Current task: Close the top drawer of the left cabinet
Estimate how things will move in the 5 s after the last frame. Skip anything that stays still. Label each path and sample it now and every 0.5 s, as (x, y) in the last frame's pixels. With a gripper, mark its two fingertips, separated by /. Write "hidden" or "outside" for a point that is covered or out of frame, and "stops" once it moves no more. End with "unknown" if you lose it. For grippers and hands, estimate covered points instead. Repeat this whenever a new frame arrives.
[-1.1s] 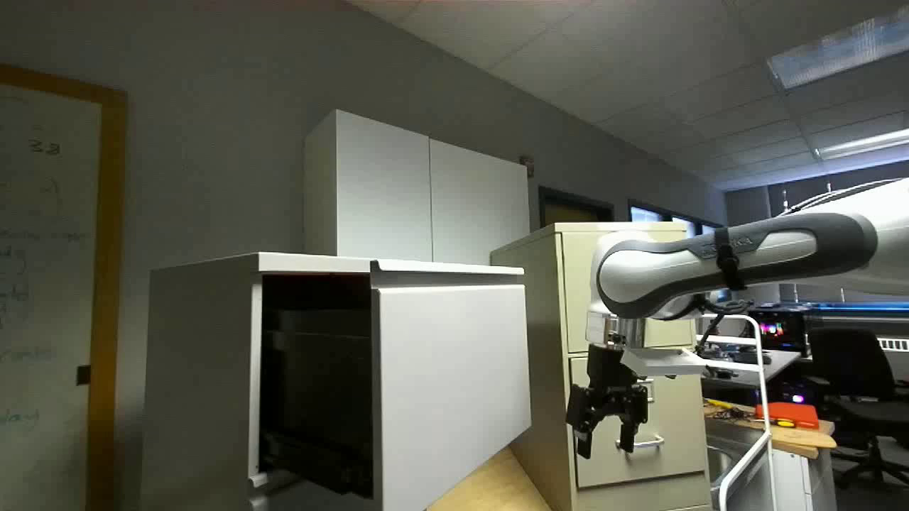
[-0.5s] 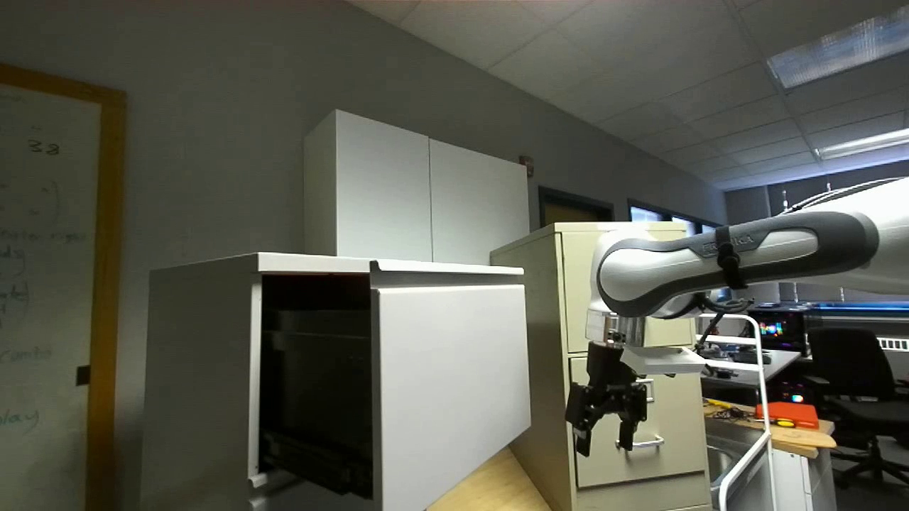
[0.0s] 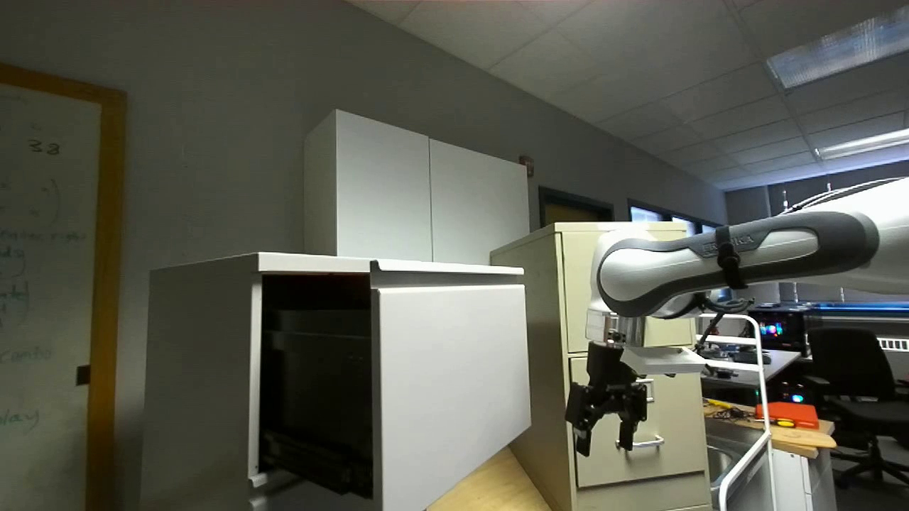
white cabinet drawer: (401, 378) (401, 378) (401, 378) (401, 378) (401, 378) (401, 378) (397, 377) (384, 375) (365, 371) (346, 367) (335, 365)
gripper: (624, 449)/(585, 455) (624, 449)/(585, 455) (624, 449)/(585, 455) (625, 450)/(585, 456) (596, 429)/(558, 432) (538, 388)/(519, 388) (484, 351)/(483, 351) (439, 339)/(438, 339) (371, 321)/(371, 321) (324, 317)/(324, 317) (308, 315)/(307, 315)

